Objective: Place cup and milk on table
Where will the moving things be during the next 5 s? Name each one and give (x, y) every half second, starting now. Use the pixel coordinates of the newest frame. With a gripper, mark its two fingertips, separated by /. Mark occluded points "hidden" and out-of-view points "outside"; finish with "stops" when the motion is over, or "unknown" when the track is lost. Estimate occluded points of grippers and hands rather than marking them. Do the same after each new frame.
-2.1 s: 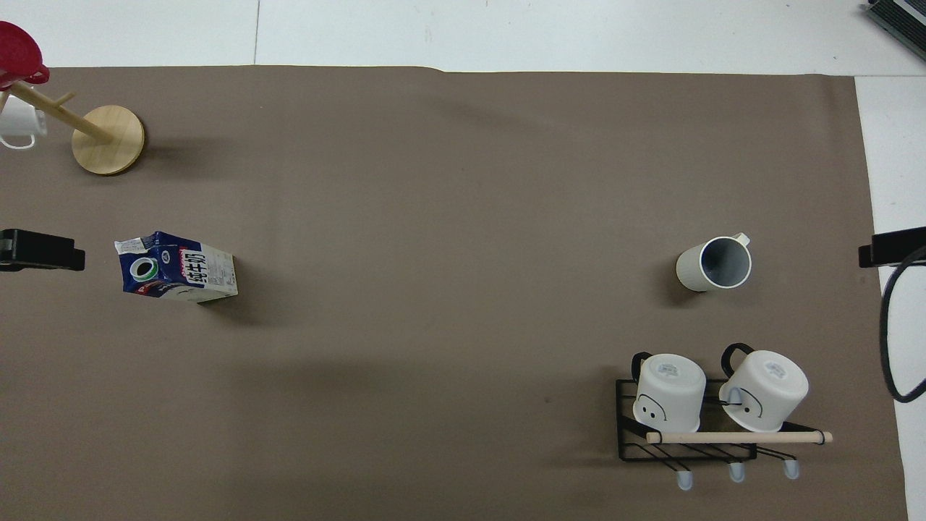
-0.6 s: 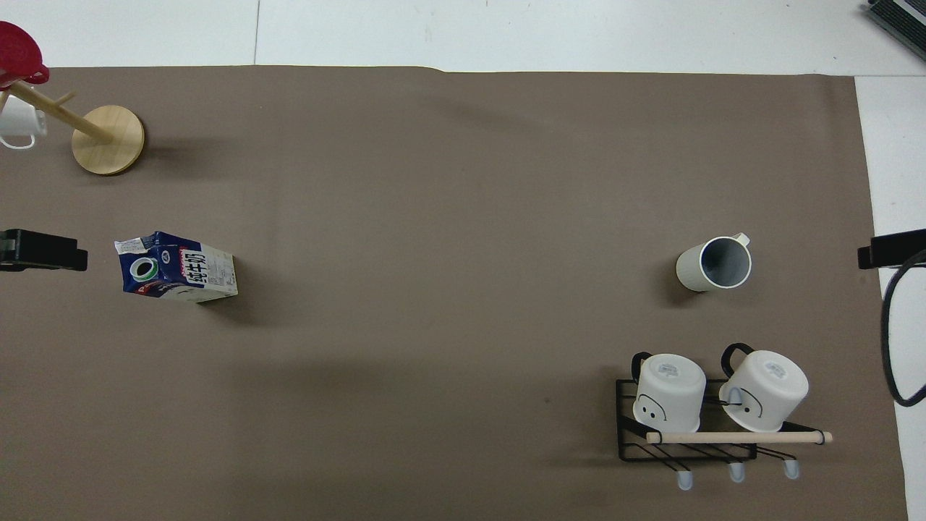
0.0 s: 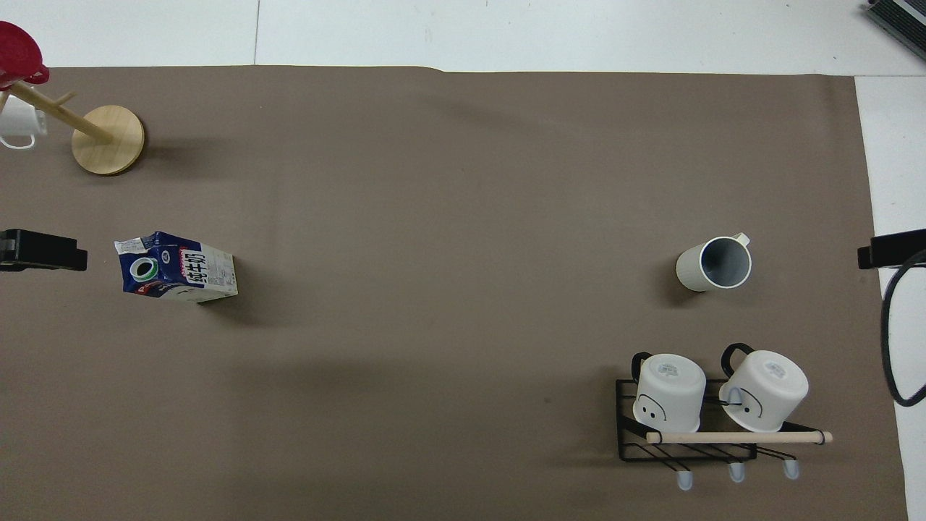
white cup with gray interior: (715, 263) (715, 263) (715, 263) (715, 263) (715, 263) (715, 263) (715, 263) (715, 263) (715, 263) (714, 248) (678, 231)
robot's left gripper: (74, 259)/outside (74, 259)/outside (75, 259)/outside (77, 259)/outside (79, 259)/outside (80, 259)/outside (82, 259)/outside (86, 259)/(3, 261) (110, 259)/(32, 261) (136, 255)/(64, 256) (160, 251)/(93, 252)
robot's right gripper: outside/(867, 257) outside/(867, 257) outside/(867, 258) outside/(857, 252) (819, 237)/(748, 239) (752, 235)/(694, 237) (733, 243)/(678, 243) (719, 252)/(667, 252) (708, 253)/(673, 254) (690, 246)/(688, 245) (673, 210)/(671, 209)

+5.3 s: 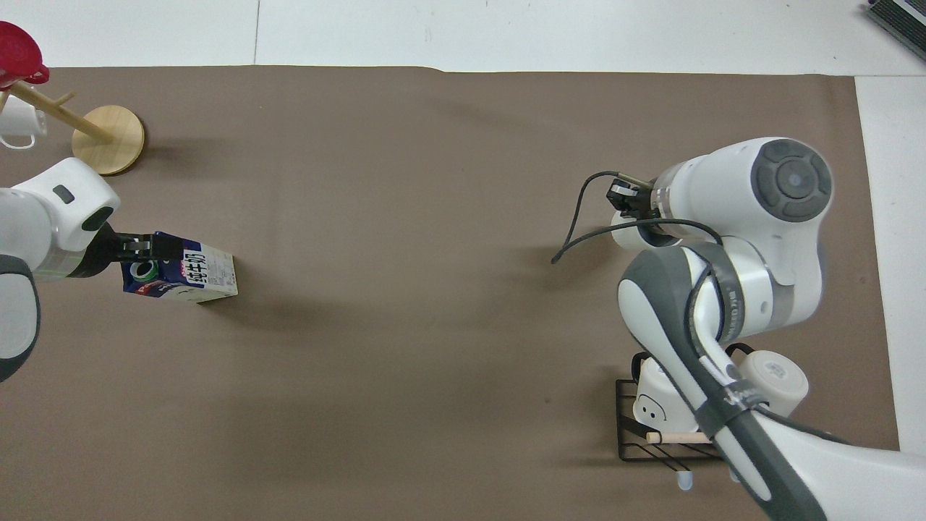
white cup with gray interior: (647, 226) (561, 252) hidden hidden hidden hidden hidden hidden (469, 289) stops
blue and white milk carton: (176, 268) (176, 268) (176, 267) (176, 266) (170, 267) (163, 263) (154, 258) (224, 267) (321, 283) (369, 289) (374, 290)
robot's left gripper: (174, 250)/(111, 251) (185, 250)/(125, 252) (181, 251)/(121, 253) (168, 255)/(134, 256) (164, 256)/(138, 257) (156, 252)/(130, 253) (144, 245)/(116, 246) (219, 250)/(193, 253) (319, 270)/(293, 274) (373, 275)/(348, 278) (376, 277)/(352, 280)
robot's right gripper: (627, 212)/(625, 211) (539, 239)/(537, 238) (480, 261)/(478, 260) (462, 271)/(460, 269) (449, 280)/(447, 279) (451, 281)/(447, 278) (471, 285)/(434, 259) (483, 270)/(437, 233) (587, 250)/(527, 220) (710, 227)/(643, 210) (809, 211)/(740, 203)

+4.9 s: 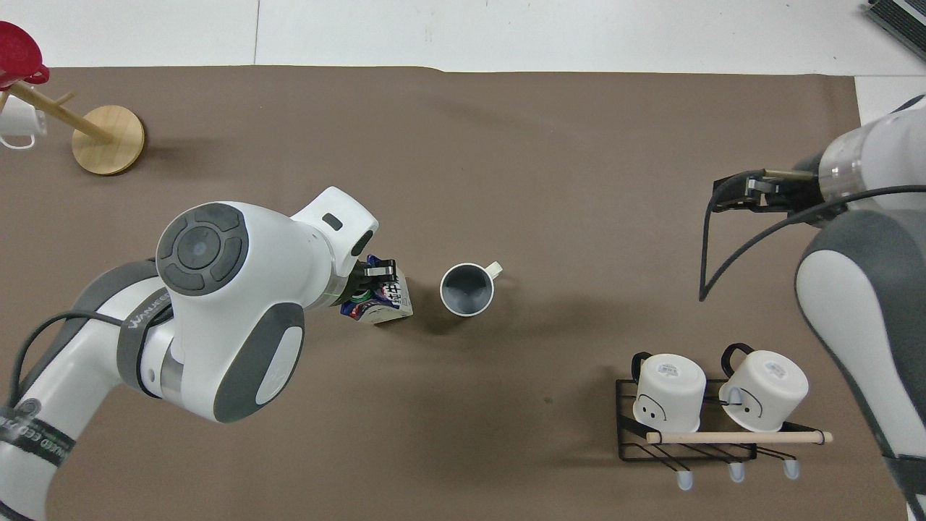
robot's left gripper: (376, 277)/(352, 280) (372, 276)/(348, 278) (370, 278)/(345, 279) (369, 278)/(344, 280) (382, 277)/(324, 281) (359, 266)/(294, 270) (247, 252)/(171, 253) (128, 260)/(46, 264) (90, 269)/(4, 271) (83, 270)/outside (54, 275)/outside
robot's right gripper: (783, 214)/(714, 204) (859, 210)/(786, 204) (922, 221)/(841, 213) outside/(888, 230) outside/(859, 255) outside/(841, 256) stops

